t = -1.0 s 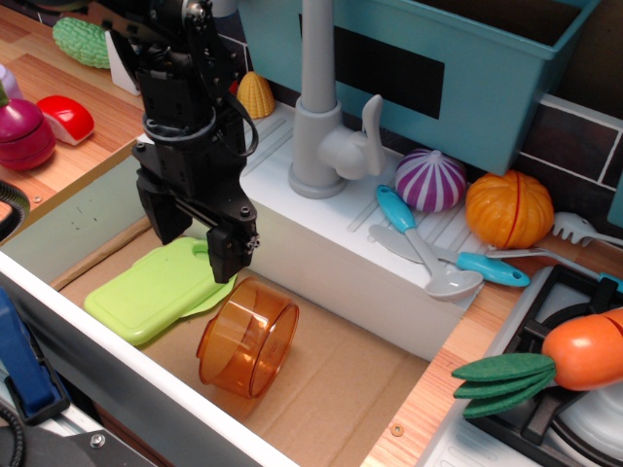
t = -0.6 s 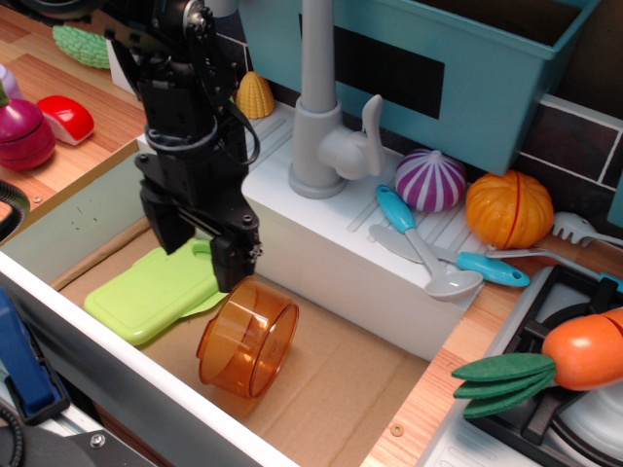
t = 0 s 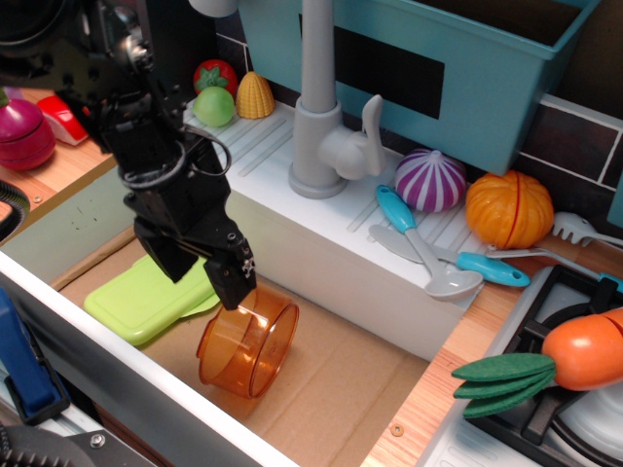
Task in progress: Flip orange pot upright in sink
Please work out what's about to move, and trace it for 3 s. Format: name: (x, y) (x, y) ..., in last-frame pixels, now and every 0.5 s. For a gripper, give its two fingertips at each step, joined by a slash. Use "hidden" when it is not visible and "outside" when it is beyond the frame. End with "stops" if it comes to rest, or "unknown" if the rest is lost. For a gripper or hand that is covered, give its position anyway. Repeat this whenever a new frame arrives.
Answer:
transparent orange pot: (248, 338) (248, 338) (248, 338) (248, 339) (230, 339) (229, 315) (253, 359)
black robot gripper: (176, 281)/(231, 308) (195, 296)/(249, 316) (214, 311)/(267, 324) (240, 332)/(278, 339) (245, 336)/(260, 343) (247, 322)/(265, 336) (255, 337)/(289, 362)

